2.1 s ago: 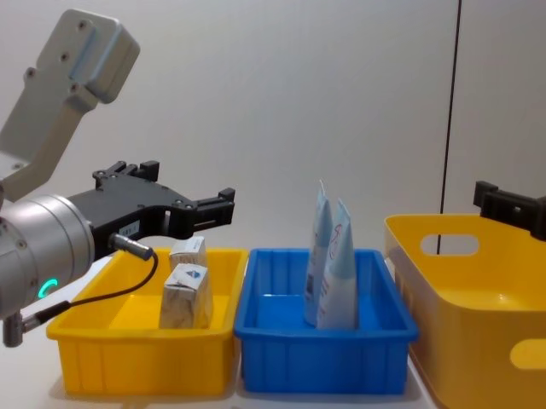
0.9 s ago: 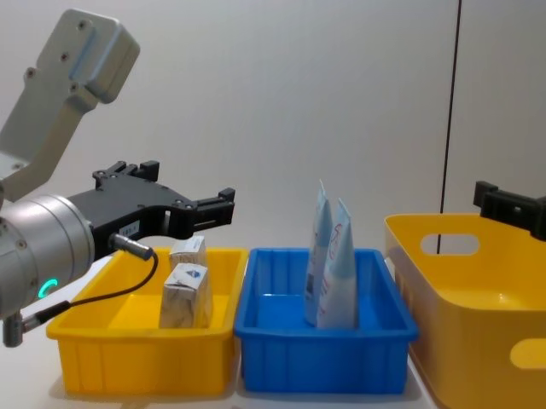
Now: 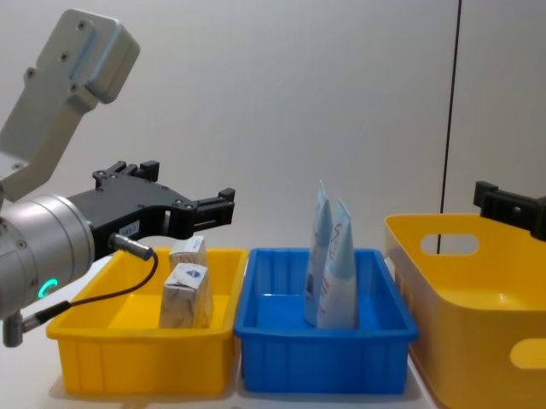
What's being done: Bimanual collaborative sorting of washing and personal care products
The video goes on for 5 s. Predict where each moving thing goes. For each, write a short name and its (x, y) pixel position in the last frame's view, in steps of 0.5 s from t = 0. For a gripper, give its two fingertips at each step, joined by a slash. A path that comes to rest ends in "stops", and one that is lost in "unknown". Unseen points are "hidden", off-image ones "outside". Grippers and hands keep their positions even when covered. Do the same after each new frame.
white leaf-patterned tissue pack: (186, 302) (186, 302) (186, 302) (186, 302) (186, 302) (186, 302) (186, 302) (186, 302) (182, 302) (179, 298) (183, 265)
left gripper: (152, 169)/(229, 201) (158, 195)/(231, 227) (161, 220)/(231, 251) (159, 244)/(227, 273) (154, 258)/(221, 286) (150, 265)/(217, 290) (149, 271)/(216, 294) (151, 275)/(214, 297) (159, 280)/(206, 296) (164, 279)/(199, 291) (168, 240)/(203, 253)

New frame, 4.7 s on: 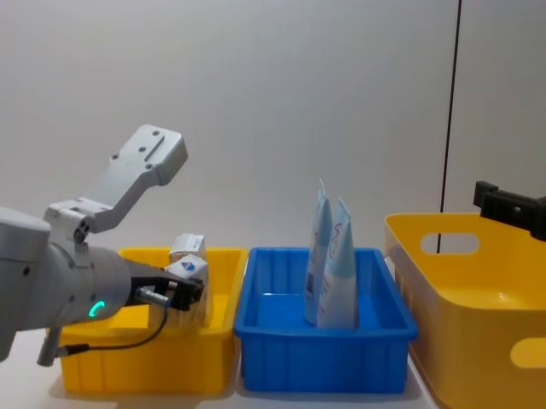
white leaf-patterned tissue pack: (179, 296) (186, 244) (198, 195) (230, 166) (269, 171) (308, 177) (342, 185) (352, 204) (362, 222) (369, 234) (369, 236)
left gripper: (164, 277)/(199, 289) (171, 216)/(206, 229) (183, 158)/(217, 173) (211, 124)/(247, 143) (252, 120)/(284, 144) (292, 116)/(322, 145) (326, 117)/(354, 150) (337, 136)/(365, 169) (348, 155)/(376, 189) (355, 167)/(382, 202) (356, 168)/(383, 203)
right gripper: (477, 193)/(544, 179) (477, 193)/(544, 179) (477, 193)/(544, 179) (477, 193)/(544, 179) (477, 193)/(544, 179) (477, 193)/(544, 179) (477, 193)/(544, 179) (475, 193)/(544, 178) (474, 192)/(544, 177) (470, 189)/(540, 173) (464, 184)/(527, 165)

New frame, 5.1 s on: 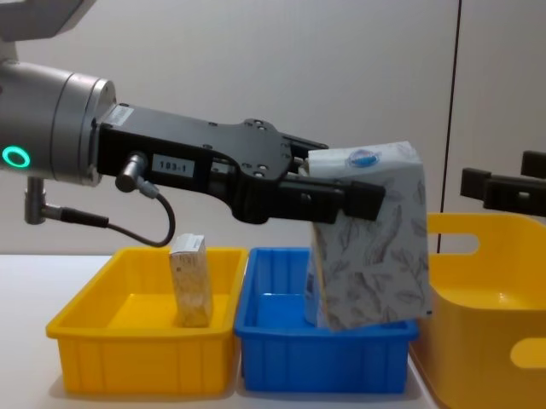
right gripper: (462, 182)/(524, 164) (494, 204)/(527, 169) (518, 229)/(526, 185) (541, 255)/(523, 203) (526, 277)/(500, 209) (501, 298)/(472, 212) (462, 302)/(443, 213) (419, 302)/(414, 213) (381, 300)/(388, 215) (360, 289)/(369, 227) (347, 281)/(358, 234)

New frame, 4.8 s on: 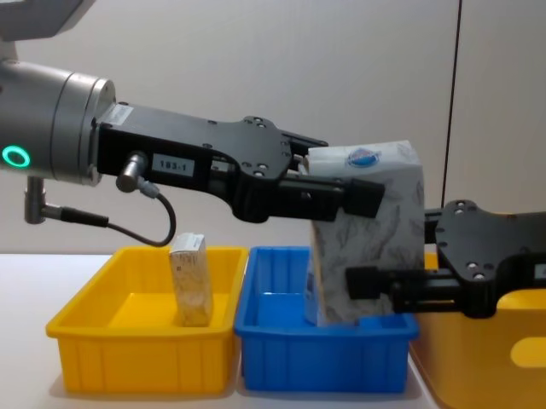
white leaf-patterned tissue pack: (367, 233) (366, 230) (376, 230) (408, 230) (448, 213) (481, 177) (511, 147) (535, 137) (544, 160) (539, 187) (528, 207)
left gripper: (356, 166)/(383, 200) (360, 162)/(387, 209) (359, 158)/(386, 215) (338, 148)/(371, 201) (297, 130)/(341, 168) (257, 115)/(311, 144) (231, 109)/(290, 133) (220, 108)/(281, 131) stops
right gripper: (347, 283)/(358, 234) (347, 278)/(358, 233) (357, 275)/(369, 234) (388, 274)/(402, 234) (425, 253)/(443, 220) (454, 210)/(478, 187) (482, 176)/(511, 160) (509, 162)/(538, 150) (525, 183)/(544, 175) (519, 209)/(544, 203) (507, 219)/(544, 213)

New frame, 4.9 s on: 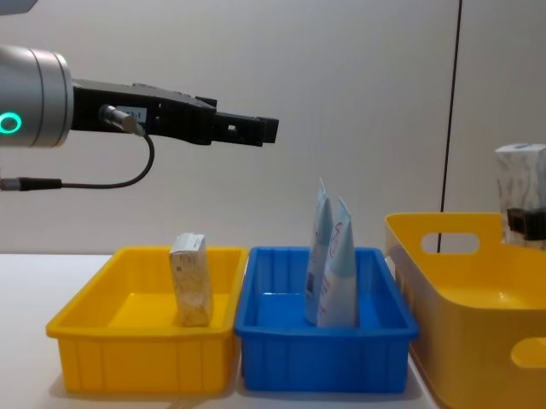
white leaf-patterned tissue pack: (529, 196) (525, 252) (520, 309) (518, 343) stops
right gripper: (509, 219)/(544, 213) (497, 220)/(544, 214) (485, 220)/(544, 214) (458, 212)/(525, 206) (409, 192)/(474, 184) (359, 171)/(422, 162) (331, 189)/(392, 178) (314, 212)/(375, 201) (302, 234)/(365, 225) (304, 243)/(365, 234) (311, 248)/(367, 239)

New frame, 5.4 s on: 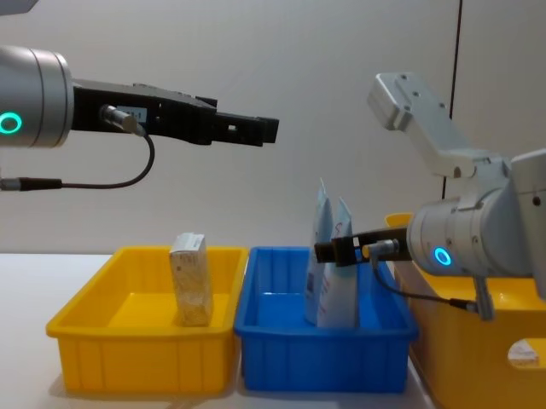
blue and white cleanser tube: (338, 272) (342, 273) (343, 262) (349, 214) (383, 165) (434, 132) (485, 99) (499, 136) (489, 239) (499, 241) (499, 241)
right gripper: (316, 252)/(369, 244) (332, 249)/(347, 245) (335, 237)/(350, 234) (345, 184)/(360, 181) (383, 130)/(397, 128) (436, 96)/(451, 95) (490, 62)/(505, 62) (502, 101)/(517, 101) (488, 114)/(544, 115) (479, 118)/(544, 119) (473, 129)/(544, 129)

